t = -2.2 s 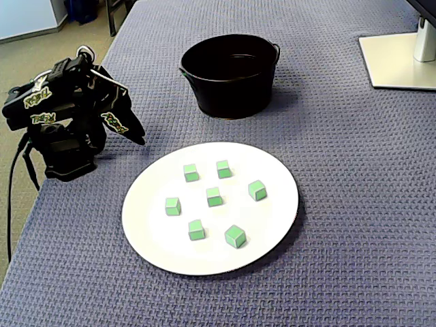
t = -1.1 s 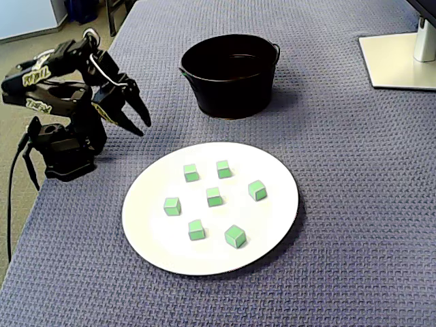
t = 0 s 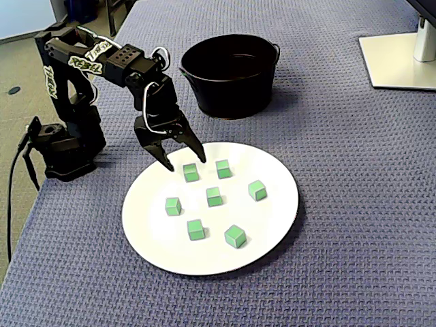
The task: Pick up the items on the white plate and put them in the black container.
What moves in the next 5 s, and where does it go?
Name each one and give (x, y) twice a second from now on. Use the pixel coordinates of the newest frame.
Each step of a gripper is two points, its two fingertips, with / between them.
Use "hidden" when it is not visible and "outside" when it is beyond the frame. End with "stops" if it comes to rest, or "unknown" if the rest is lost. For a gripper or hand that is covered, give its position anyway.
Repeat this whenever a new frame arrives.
green cube: (191, 172) (187, 169) (183, 166) (169, 103) hidden (196, 7) hidden hidden hidden hidden hidden
gripper: (172, 174)/(191, 172) (178, 179)/(191, 178) (178, 180)/(180, 180) (159, 133)/(161, 132) outside outside (215, 69)/(215, 67) (207, 68)/(210, 54) (167, 59)/(180, 42) (135, 159)/(135, 159) (143, 209)/(151, 200)

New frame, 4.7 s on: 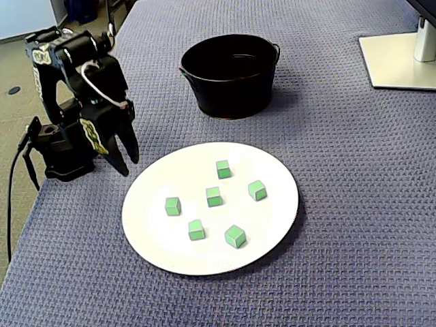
green cube: (173, 206) (173, 206) (173, 206) (173, 206) (172, 196) (182, 129) (206, 54) (225, 36) (234, 75) (240, 75) (246, 74)
gripper: (129, 177)/(133, 174) (152, 220)/(162, 206) (167, 227)/(185, 202) (175, 229)/(186, 215) (170, 225)/(172, 223) (169, 102)/(172, 99) outside (233, 57)/(233, 55) (217, 60)/(234, 32) (177, 65)/(218, 37) (195, 151)/(244, 152)

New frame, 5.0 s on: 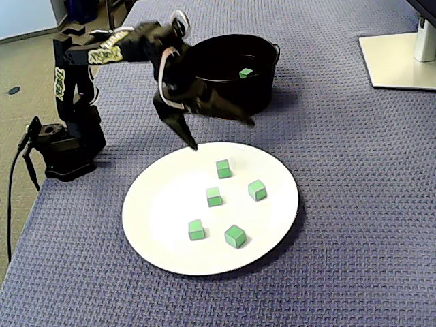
green cube: (223, 169) (223, 169) (225, 169) (227, 170) (209, 137) hidden (212, 40) (215, 62) (218, 77) stops
gripper: (195, 151)/(244, 152) (205, 169)/(250, 172) (217, 173)/(249, 171) (220, 175)/(222, 175) (213, 169)/(216, 169) outside (199, 17)/(199, 15) (217, 69)/(218, 66) (203, 28)/outside (157, 97)/(207, 69) (178, 184)/(227, 180)

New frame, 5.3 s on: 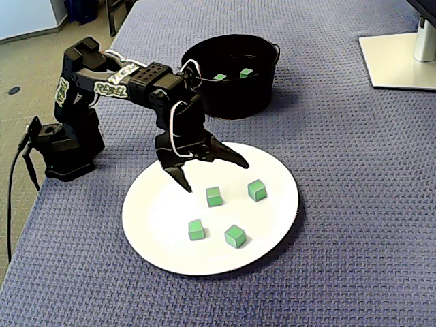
gripper: (189, 193)/(237, 189) (197, 203)/(239, 199) (200, 207)/(222, 204) (205, 211)/(207, 211) (179, 185)/(182, 184) outside (214, 27)/(214, 25) (227, 79)/(235, 60) (180, 30)/outside (128, 175)/(185, 154) (146, 227)/(198, 227)

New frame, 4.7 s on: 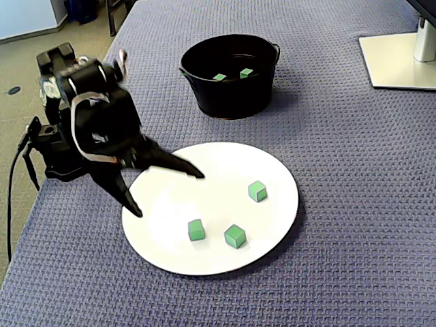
green cube: (196, 230) (196, 230) (196, 230) (196, 230) (191, 231) (167, 172) (146, 30) hidden (225, 67) (229, 80) (229, 80)
gripper: (138, 214)/(195, 206) (154, 229)/(203, 230) (169, 235)/(208, 235) (172, 236)/(200, 236) (174, 237)/(177, 237) (169, 223)/(172, 223) outside (217, 22)/(217, 20) (222, 71)/(226, 56) (208, 12)/outside (203, 129)/(239, 103)

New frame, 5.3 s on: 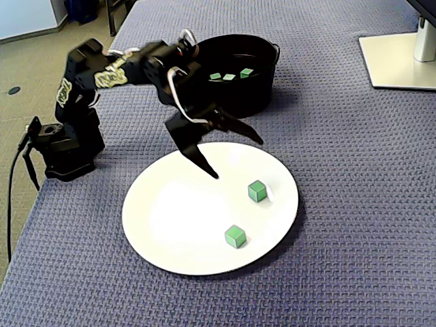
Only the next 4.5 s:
green cube: (257, 191) (257, 191) (257, 191) (255, 192) (249, 197) hidden hidden hidden hidden (228, 75)
gripper: (218, 180)/(256, 164) (233, 203)/(265, 184) (241, 202)/(269, 184) (249, 205)/(269, 191) (243, 207)/(245, 205) (178, 154)/(181, 153) outside (237, 34)/(237, 32) (239, 40)/(239, 20) (205, 61)/(226, 29)

